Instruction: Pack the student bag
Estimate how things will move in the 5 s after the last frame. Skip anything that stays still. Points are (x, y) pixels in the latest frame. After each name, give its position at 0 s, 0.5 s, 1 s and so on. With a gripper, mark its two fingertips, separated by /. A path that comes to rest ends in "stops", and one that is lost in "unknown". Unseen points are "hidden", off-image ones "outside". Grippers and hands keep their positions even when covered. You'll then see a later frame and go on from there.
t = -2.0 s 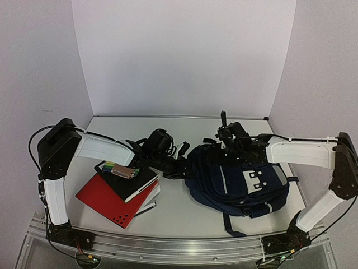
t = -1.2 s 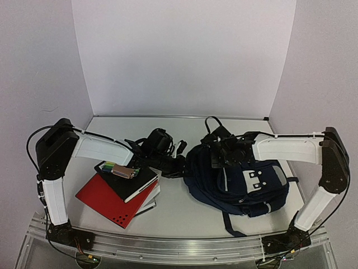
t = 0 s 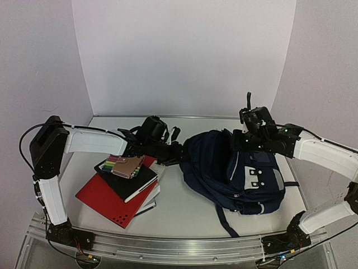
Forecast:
tan leather wallet: (128, 165) (128, 165) (128, 165) (128, 165) (132, 164) (139, 162) (146, 159) (158, 158) (178, 160) (197, 162) (206, 163)
left gripper: (190, 159)/(190, 157) (175, 128)/(175, 126) (128, 149)/(132, 145) (122, 160)/(128, 154) (126, 158)/(129, 155) (135, 153)/(137, 151) (144, 147)/(145, 145) (157, 146)/(158, 144) (176, 148)/(176, 146) (194, 151)/(194, 148) (202, 155)/(202, 153)

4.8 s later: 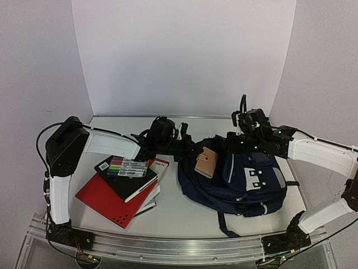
tan leather wallet: (206, 163) (206, 163) (205, 164) hidden hidden hidden (225, 171) (225, 171) hidden hidden hidden
left gripper: (203, 152)/(203, 150) (200, 159)/(201, 156) (198, 165)/(199, 162) (204, 168)/(205, 165) (210, 172)/(211, 168) (216, 175)/(217, 172) (210, 167)/(212, 162) (176, 154)/(178, 151) (146, 146)/(148, 143) (143, 140)/(144, 138) (162, 144)/(164, 140)
right gripper: (226, 152)/(225, 150) (225, 153)/(224, 150) (225, 153)/(224, 150) (223, 152)/(222, 149) (221, 151)/(220, 148) (220, 149)/(219, 147) (220, 148)/(219, 145) (220, 147)/(219, 145) (212, 153)/(211, 149) (200, 164)/(198, 158) (226, 167)/(220, 157)

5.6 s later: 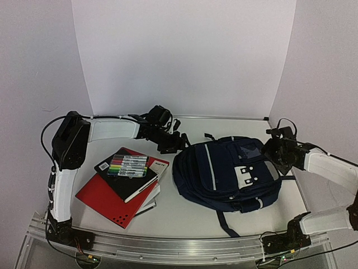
left gripper: (187, 150)/(191, 146) (188, 155)/(190, 151) (196, 177)/(198, 173) (198, 185)/(203, 180) (175, 156)/(184, 151) (159, 136)/(170, 130) (160, 139)/(171, 132) (161, 142)/(173, 135) (164, 147)/(175, 140) (174, 155)/(183, 148) (181, 162)/(187, 157)
right gripper: (272, 165)/(261, 151) (272, 179)/(264, 163) (253, 154)/(248, 145) (237, 137)/(233, 133) (216, 148)/(212, 142) (198, 159)/(195, 153) (193, 170)/(189, 163) (189, 180)/(184, 173) (190, 182)/(186, 176) (191, 181)/(187, 174) (193, 176)/(189, 170)

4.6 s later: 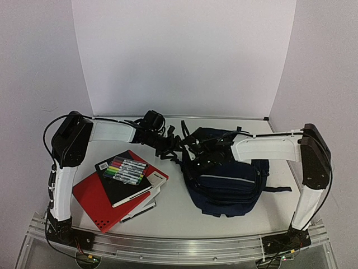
navy backpack: (226, 171) (226, 172) (226, 168) (225, 164) (225, 164) (225, 164) (224, 162) (222, 160) (220, 158) (217, 156) (216, 155)
left gripper: (177, 157)/(185, 150) (182, 164)/(188, 158) (190, 156)/(193, 152) (195, 147)/(196, 144) (195, 147)/(195, 144) (194, 147)/(194, 144) (192, 145)/(193, 142) (190, 142)/(191, 140) (186, 140)/(188, 137) (173, 142)/(180, 135) (172, 152)/(181, 146)
right gripper: (191, 179)/(187, 173) (194, 176)/(190, 170) (199, 171)/(195, 166) (204, 169)/(200, 165) (204, 168)/(200, 163) (202, 171)/(199, 167) (202, 175)/(199, 172) (203, 180)/(201, 177) (203, 183)/(201, 180) (198, 177)/(196, 172) (198, 178)/(196, 174)

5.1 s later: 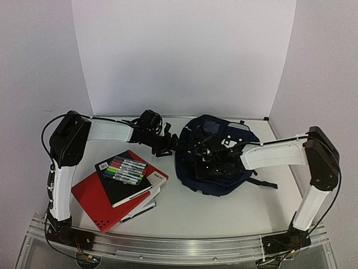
navy backpack: (216, 155) (216, 155) (215, 153) (215, 152) (213, 149) (211, 146) (211, 146) (211, 146) (212, 146) (212, 145) (200, 142)
left gripper: (172, 154)/(181, 147) (171, 160)/(180, 154) (173, 156)/(179, 152) (176, 152)/(178, 148) (173, 145)/(174, 142) (171, 141)/(174, 137) (175, 143)/(184, 136) (190, 162)/(191, 154) (186, 162)/(188, 154) (179, 157)/(181, 153) (161, 146)/(162, 143)
right gripper: (199, 178)/(196, 174) (195, 177)/(193, 174) (200, 178)/(198, 175) (206, 179)/(204, 176) (212, 179)/(210, 176) (214, 176)/(212, 173) (213, 176)/(211, 173) (212, 176)/(210, 173) (212, 176)/(210, 172) (212, 173)/(209, 167) (215, 169)/(213, 163)

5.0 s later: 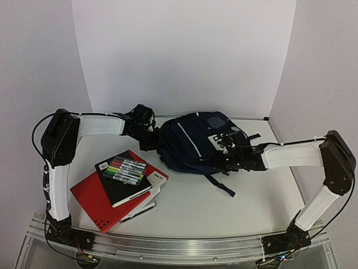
navy backpack: (201, 143) (187, 137) stops
left gripper: (162, 146)/(163, 143) (148, 142)/(149, 138) (150, 140)/(151, 137) (150, 140)/(151, 136) (150, 139)/(151, 136) (150, 139)/(150, 136) (149, 139)/(150, 136) (148, 140)/(149, 137) (147, 142)/(147, 139) (149, 143)/(149, 139) (150, 143)/(151, 140)
right gripper: (215, 169)/(213, 163) (220, 169)/(216, 164) (202, 162)/(199, 156) (194, 160)/(191, 154) (191, 159)/(188, 154) (192, 158)/(189, 153) (194, 157)/(191, 153) (197, 155)/(195, 151) (200, 154)/(198, 150) (199, 158)/(197, 153) (198, 162)/(195, 156)

